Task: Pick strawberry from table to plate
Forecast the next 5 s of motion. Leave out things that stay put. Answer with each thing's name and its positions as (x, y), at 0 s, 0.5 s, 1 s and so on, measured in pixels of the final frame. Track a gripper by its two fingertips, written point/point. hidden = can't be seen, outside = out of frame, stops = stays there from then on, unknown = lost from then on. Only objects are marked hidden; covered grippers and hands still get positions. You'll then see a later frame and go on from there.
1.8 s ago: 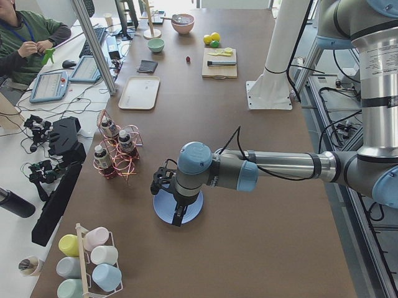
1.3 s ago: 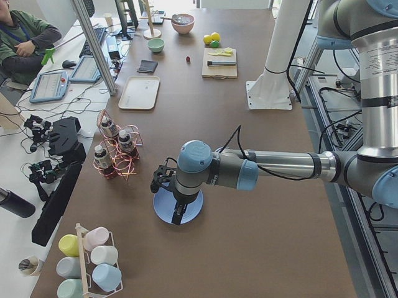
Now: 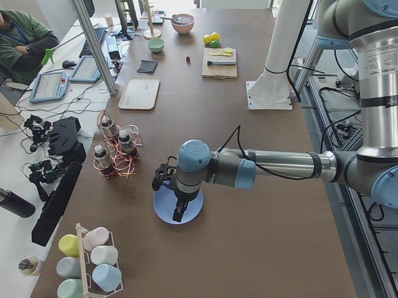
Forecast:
robot's left gripper: (178, 217)/(187, 196) (178, 218)/(187, 196) (179, 219)/(187, 197) (179, 219)/(187, 197) (178, 218)/(187, 196) (176, 216)/(185, 194) (171, 210)/(180, 189) (166, 209)/(176, 188) (165, 222)/(175, 201) (165, 238)/(172, 216) (171, 236)/(176, 215)

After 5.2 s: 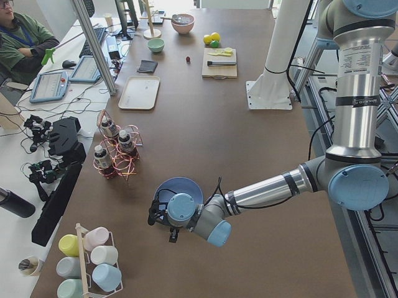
blue plate: (178, 201) (178, 201) (178, 200) (180, 200) (183, 197) (178, 174) (173, 151) (175, 128) (181, 106) (188, 85) (194, 87)
robot's left gripper: (173, 235)/(177, 213) (173, 231)/(177, 211) (176, 229)/(180, 210) (178, 229)/(181, 214) (179, 223)/(179, 220) (170, 204)/(170, 203) (168, 173)/(168, 172) (176, 139)/(176, 138) (186, 113)/(186, 112) (193, 98)/(192, 97) (198, 99)/(198, 99)
robot's right gripper: (194, 5)/(194, 0) (194, 5)/(194, 1) (194, 6)/(194, 1) (194, 5)/(194, 1) (194, 5)/(194, 1) (194, 6)/(194, 1) (194, 6)/(194, 2) (192, 9)/(191, 5) (186, 15)/(185, 11) (181, 27)/(181, 22) (181, 36)/(181, 32)

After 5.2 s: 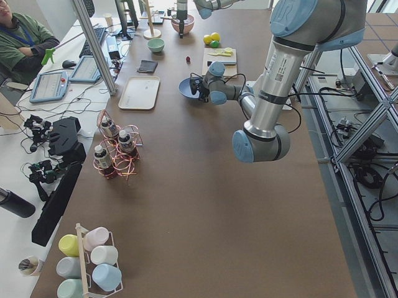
robot's left gripper: (200, 101)/(200, 100) (203, 100)/(203, 100) (202, 100)/(202, 99) (199, 102)/(199, 99) (198, 103)/(196, 90) (198, 105)/(197, 92) (198, 105)/(197, 92) (198, 106)/(197, 93) (198, 105)/(198, 92) (199, 102)/(199, 89) (191, 108)/(193, 96)
robot's right gripper: (181, 38)/(181, 33) (181, 42)/(181, 37) (181, 44)/(182, 39) (183, 47)/(183, 41) (185, 53)/(186, 47) (187, 56)/(187, 50) (187, 59)/(188, 52) (187, 61)/(187, 54) (186, 60)/(186, 56) (184, 57)/(185, 55) (181, 57)/(181, 55)

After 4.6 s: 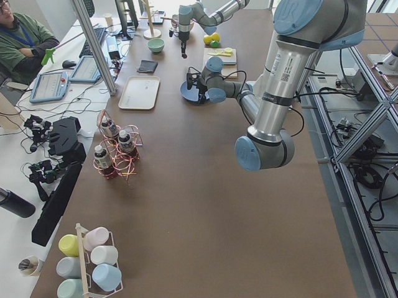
small red strawberry: (185, 56) (187, 63) (189, 69) (191, 75) (194, 80) (196, 86) (198, 91) stops
robot's left gripper: (199, 103)/(198, 89) (188, 110)/(191, 98) (175, 123)/(182, 112) (172, 144)/(179, 131) (173, 173)/(182, 158) (173, 185)/(183, 169) (173, 187)/(183, 171) (173, 188)/(183, 171) (171, 205)/(183, 188) (169, 212)/(180, 192) (166, 210)/(178, 191)
robot's right gripper: (183, 56)/(183, 54) (181, 59)/(181, 57) (185, 68)/(185, 66) (192, 79)/(191, 76) (195, 85)/(195, 82) (195, 89)/(194, 86) (196, 91)/(195, 88) (195, 90)/(194, 82) (187, 61)/(185, 54) (186, 28)/(184, 22) (190, 8)/(189, 2)

